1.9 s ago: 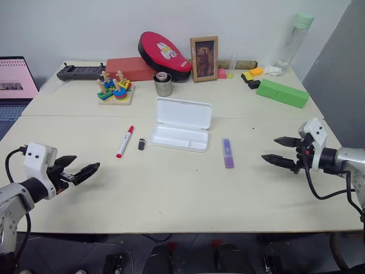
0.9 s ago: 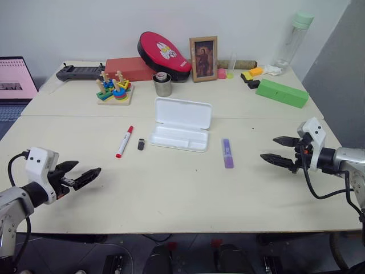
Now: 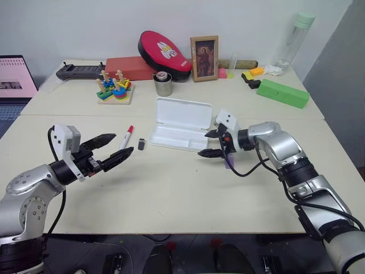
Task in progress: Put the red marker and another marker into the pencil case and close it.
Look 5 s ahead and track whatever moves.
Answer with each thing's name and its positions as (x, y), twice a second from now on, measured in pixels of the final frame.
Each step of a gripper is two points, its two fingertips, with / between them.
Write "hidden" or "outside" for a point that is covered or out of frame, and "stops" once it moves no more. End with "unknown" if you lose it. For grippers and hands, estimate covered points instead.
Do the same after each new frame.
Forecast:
white hinged pencil case: (181, 124) (181, 124) (181, 124) (180, 125) (179, 135) (179, 145) stops
red-capped white marker: (125, 142) (125, 142) (125, 142) (125, 142) (125, 142) (125, 142) (125, 142) (125, 142) (124, 141) (127, 141) (156, 140)
left gripper: (116, 135)/(133, 148) (129, 142)/(144, 159) (130, 140)/(144, 158) (126, 144)/(140, 161) (121, 149)/(137, 165) (117, 149)/(134, 162) (109, 142)/(130, 150) (102, 140)/(124, 142) (114, 141)/(129, 143) (126, 140)/(130, 143) (154, 138)/(157, 142)
right gripper: (205, 135)/(197, 154) (194, 140)/(188, 159) (194, 146)/(191, 154) (193, 149)/(191, 154) (195, 159)/(195, 164) (194, 160)/(194, 170) (186, 143)/(186, 167) (191, 120)/(185, 146) (194, 115)/(186, 140) (200, 114)/(190, 138) (216, 112)/(208, 137)

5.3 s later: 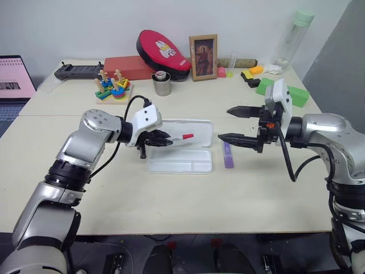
red-capped white marker: (173, 139) (180, 148) (181, 149) (180, 155) stops
flat purple marker: (228, 153) (228, 153) (228, 153) (228, 153) (228, 153) (228, 153) (231, 152) (227, 154) (193, 157) (172, 161) (169, 163)
left gripper: (171, 136)/(173, 142) (179, 144)/(181, 151) (180, 146)/(182, 152) (188, 138)/(192, 155) (191, 130)/(198, 153) (189, 126)/(197, 149) (186, 126)/(195, 149) (155, 142)/(167, 163) (122, 158)/(139, 176) (113, 163)/(131, 180) (114, 161)/(132, 178)
right gripper: (226, 111)/(218, 136) (232, 113)/(221, 137) (233, 113)/(221, 137) (237, 124)/(222, 143) (241, 140)/(223, 150) (237, 152)/(223, 157) (238, 155)/(228, 158) (235, 153)/(229, 161) (201, 153)/(198, 164) (179, 157)/(176, 167) (175, 160)/(173, 169)

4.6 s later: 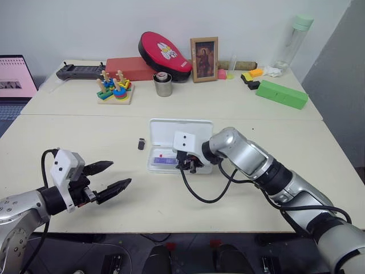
left gripper: (113, 163)/(132, 180) (114, 160)/(132, 178) (118, 159)/(136, 176) (115, 144)/(137, 151) (124, 142)/(146, 147) (129, 142)/(152, 145) (127, 144)/(149, 147) (125, 145)/(147, 146) (129, 143)/(149, 144) (136, 143)/(147, 143) (130, 142)/(139, 144)
right gripper: (178, 158)/(176, 167) (175, 160)/(173, 170) (171, 156)/(170, 172) (172, 138)/(168, 164) (183, 131)/(175, 155) (190, 128)/(179, 150) (190, 128)/(180, 150) stops

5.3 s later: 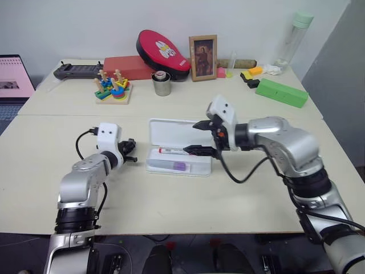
white hinged pencil case: (180, 147) (180, 147) (180, 147) (180, 147) (180, 147) (180, 147) (180, 147) (180, 147) (179, 150) (178, 156) (177, 161)
small black eraser: (130, 143) (188, 146) (198, 160) (200, 164) (199, 167) (198, 170) (198, 170) (198, 170) (198, 170) hidden hidden
left gripper: (127, 142)/(135, 144) (189, 143)/(191, 150) (198, 156)/(202, 163) (204, 158)/(208, 167) (208, 158)/(212, 171) (204, 151)/(210, 169) (173, 128)/(186, 145) (132, 120)/(151, 132) (129, 126)/(148, 140) (130, 132)/(147, 147) (127, 133)/(144, 148)
right gripper: (192, 126)/(183, 149) (220, 127)/(213, 151) (229, 127)/(217, 150) (230, 128)/(218, 151) (231, 130)/(219, 153) (230, 125)/(218, 148) (223, 104)/(211, 122) (208, 105)/(202, 111) (198, 122)/(196, 124) (197, 142)/(196, 144) (194, 154)/(192, 156)

